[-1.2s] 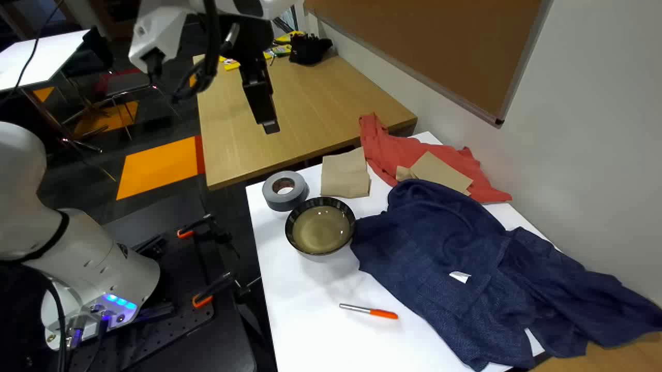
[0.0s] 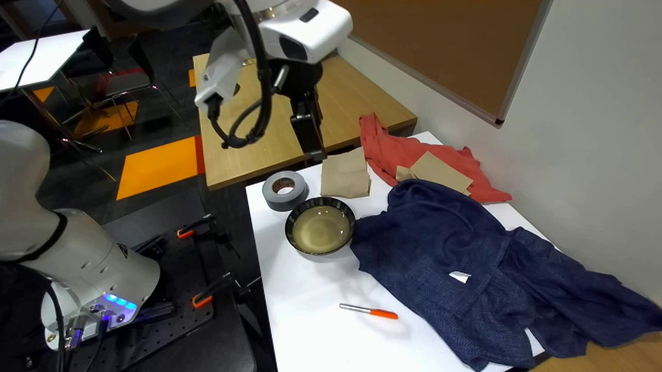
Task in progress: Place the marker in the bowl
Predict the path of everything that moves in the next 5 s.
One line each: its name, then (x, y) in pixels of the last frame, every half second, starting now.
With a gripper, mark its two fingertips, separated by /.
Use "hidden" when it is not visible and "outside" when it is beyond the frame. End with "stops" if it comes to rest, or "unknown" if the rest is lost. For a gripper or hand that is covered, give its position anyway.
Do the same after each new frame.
gripper: (322, 155)/(317, 119) (345, 194)/(343, 158) (354, 235)/(355, 198) (356, 259)/(358, 221) (355, 261)/(356, 223) (345, 275)/(349, 239) (353, 291)/(357, 256) (367, 309)/(371, 273) (373, 324)/(378, 287) (377, 327)/(380, 301) (383, 316)/(384, 309)

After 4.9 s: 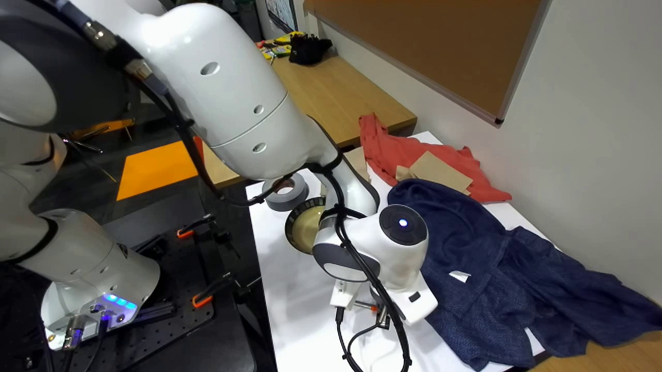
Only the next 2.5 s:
orange-capped marker: (366, 306) (350, 283) (334, 259) (321, 237) (316, 216) (312, 202)
gripper: (383, 316)/(383, 309) (381, 308)/(382, 301) (358, 274)/(358, 268) (332, 236)/(330, 231) (326, 204)/(324, 200) (327, 202)/(323, 198)

